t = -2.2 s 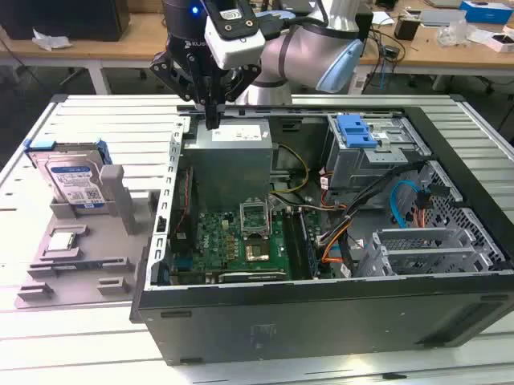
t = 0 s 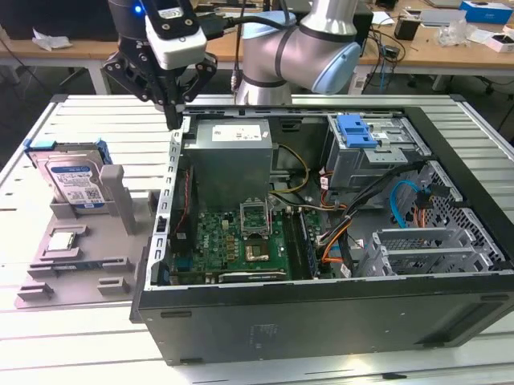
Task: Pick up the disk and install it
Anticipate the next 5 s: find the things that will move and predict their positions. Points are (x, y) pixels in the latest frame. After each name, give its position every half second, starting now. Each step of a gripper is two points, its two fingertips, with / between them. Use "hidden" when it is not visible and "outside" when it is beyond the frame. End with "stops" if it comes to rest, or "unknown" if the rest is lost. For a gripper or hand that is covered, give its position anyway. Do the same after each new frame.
black two-finger gripper: (171, 130)/(177, 128) (164, 130)/(171, 128) (155, 130)/(162, 128) (146, 130)/(153, 129) (137, 131)/(144, 129) (129, 131)/(135, 129) (120, 131)/(127, 129) (114, 131)/(121, 129) (109, 131)/(117, 129) (105, 131)/(112, 129) (101, 131)/(108, 129)

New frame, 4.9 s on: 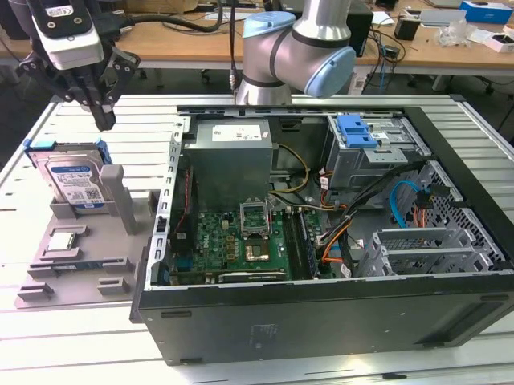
black two-finger gripper: (102, 131)/(109, 129) (97, 131)/(105, 129) (93, 131)/(100, 129) (88, 131)/(95, 129) (83, 131)/(90, 129) (76, 131)/(83, 129) (69, 131)/(76, 129) (60, 132)/(67, 129) (50, 132)/(58, 130) (43, 132)/(51, 130) (26, 132)/(33, 131)

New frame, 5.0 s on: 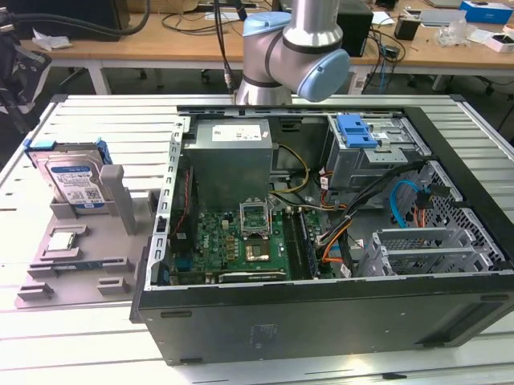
black two-finger gripper: (26, 132)/(33, 131) (12, 133)/(19, 131) (2, 133)/(8, 132) stops

